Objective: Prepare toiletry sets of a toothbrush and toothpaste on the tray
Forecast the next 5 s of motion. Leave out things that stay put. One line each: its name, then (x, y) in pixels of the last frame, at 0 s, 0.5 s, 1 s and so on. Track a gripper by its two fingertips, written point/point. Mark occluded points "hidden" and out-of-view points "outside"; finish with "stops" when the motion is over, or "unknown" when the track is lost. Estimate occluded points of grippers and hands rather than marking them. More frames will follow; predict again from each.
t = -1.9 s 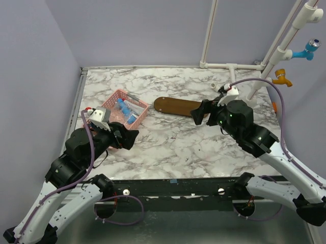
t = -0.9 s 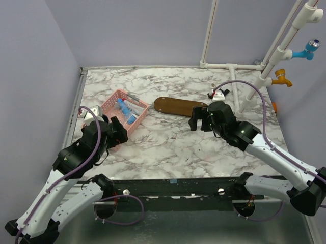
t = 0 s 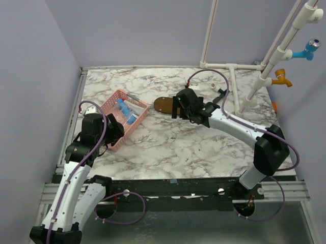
brown oval wooden tray: (181, 107) (181, 107) (181, 107) (181, 108) (182, 110) (183, 115) (182, 126) (181, 137) (178, 148) (177, 153) (177, 153)
robot's left gripper: (106, 136)/(122, 129) (111, 134)/(127, 129) (112, 134)/(128, 129) (112, 134)/(128, 130) (112, 134)/(128, 130) (111, 134)/(127, 129) (110, 133)/(126, 129) (111, 134)/(127, 130) (113, 134)/(129, 131) (119, 136)/(135, 135) (118, 138)/(135, 136)
robot's right gripper: (175, 112)/(192, 113) (174, 95)/(189, 98) (172, 90)/(187, 93) (172, 93)/(186, 95) (171, 99)/(186, 100) (173, 106)/(188, 106) (170, 116)/(185, 117) (169, 126)/(185, 127) (163, 137)/(179, 137) (161, 131)/(178, 132) (137, 125)/(155, 124)

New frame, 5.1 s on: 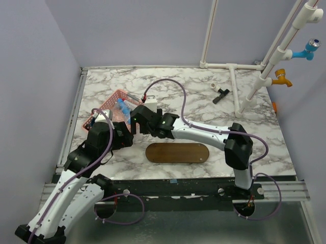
pink basket with toiletries: (117, 119) (117, 119) (117, 119) (117, 119) (117, 119) (117, 119) (118, 119) (131, 116) (148, 112) (162, 110) (173, 111)
dark green mug: hidden hidden (115, 132) (115, 132) (115, 132) (115, 132) (115, 132) (124, 127) (138, 121) (152, 116) (161, 116)
dark blue mug: (100, 124) hidden (100, 124) (100, 124) (100, 124) (100, 124) (101, 123) (113, 116) (131, 107) (149, 102) (159, 102)
robot's left gripper: (115, 138)/(132, 135) (113, 137)/(130, 131) (105, 137)/(118, 128) (94, 141)/(102, 132) (93, 141)/(99, 135) (96, 141)/(100, 137) (98, 139)/(99, 138) (105, 131)/(106, 130) (119, 118)/(121, 118) (137, 108)/(138, 108) (146, 110)/(147, 109)
robot's right gripper: (134, 127)/(152, 125) (142, 129)/(160, 124) (148, 127)/(166, 121) (154, 130)/(172, 123) (159, 132)/(177, 126) (161, 133)/(178, 127) (161, 135)/(179, 128) (162, 135)/(180, 129) (167, 135)/(184, 128) (171, 139)/(189, 131) (174, 141)/(192, 134)

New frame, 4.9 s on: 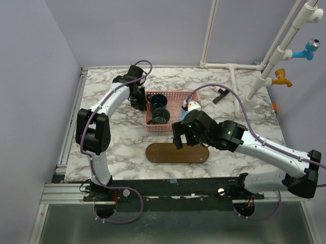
robot's left gripper: (145, 110)/(146, 109) (149, 110)/(150, 110) (148, 108)/(153, 107) (141, 101)/(152, 99) (132, 111)/(146, 110) (127, 123)/(141, 123) stops
robot's right gripper: (174, 141)/(192, 134) (177, 140)/(195, 135) (178, 139)/(197, 134) (176, 133)/(195, 129) (172, 125)/(188, 121) (170, 116)/(177, 113) (169, 113)/(174, 111) (167, 112)/(172, 109) (167, 109)/(171, 106) (166, 111)/(170, 108) (167, 113)/(170, 111)

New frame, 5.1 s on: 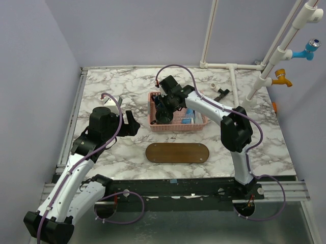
dark green mug: (164, 116) (161, 115) (161, 115) (163, 112) (165, 108) (159, 126) (156, 138) (155, 144) (154, 150) stops
robot's left gripper: (125, 124)/(140, 125) (125, 124)/(140, 125) (125, 124)/(140, 125) (125, 124)/(140, 125) (122, 123)/(137, 123) (117, 121)/(132, 121) (113, 120)/(129, 119) stops
robot's right gripper: (167, 113)/(170, 111) (168, 112)/(168, 112) (168, 111)/(168, 111) (170, 108)/(170, 108) (172, 102)/(172, 102) (165, 115)/(165, 115) (166, 133)/(166, 133) (161, 136)/(161, 136) (161, 142)/(161, 142) stops

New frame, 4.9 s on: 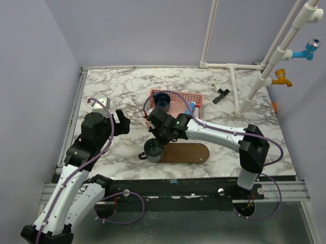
dark blue mug: (162, 102) (162, 102) (162, 102) hidden (162, 104) (162, 104) (162, 104) (163, 105) (165, 106) (170, 106) (174, 112)
robot's right gripper: (160, 143)/(161, 142) (156, 139)/(160, 136) (154, 119)/(159, 116) (157, 106)/(162, 104) (154, 105)/(159, 103) (155, 107)/(160, 104) (154, 108)/(159, 106) (156, 107)/(157, 107) (157, 106)/(157, 106) (162, 100)/(162, 100) (169, 116)/(169, 116)

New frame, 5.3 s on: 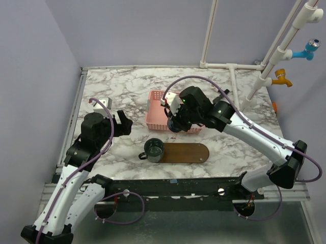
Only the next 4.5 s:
dark blue mug: (176, 123) (186, 137) (193, 148) (194, 151) stops
robot's left gripper: (116, 121)/(132, 121) (116, 121)/(132, 121) (116, 121)/(131, 121) (116, 121)/(132, 121) (116, 123)/(131, 122) (117, 123)/(132, 123) (117, 124)/(132, 124) (132, 132)/(145, 133) (153, 146)/(167, 144) (169, 149)/(182, 142)
robot's right gripper: (174, 124)/(174, 124) (182, 140)/(182, 140) (188, 146)/(188, 146) (189, 148)/(189, 148) (188, 148)/(188, 148) (184, 149)/(187, 149) (180, 143)/(187, 143) (184, 135)/(193, 134) (202, 114)/(213, 115) (205, 113)/(217, 115)

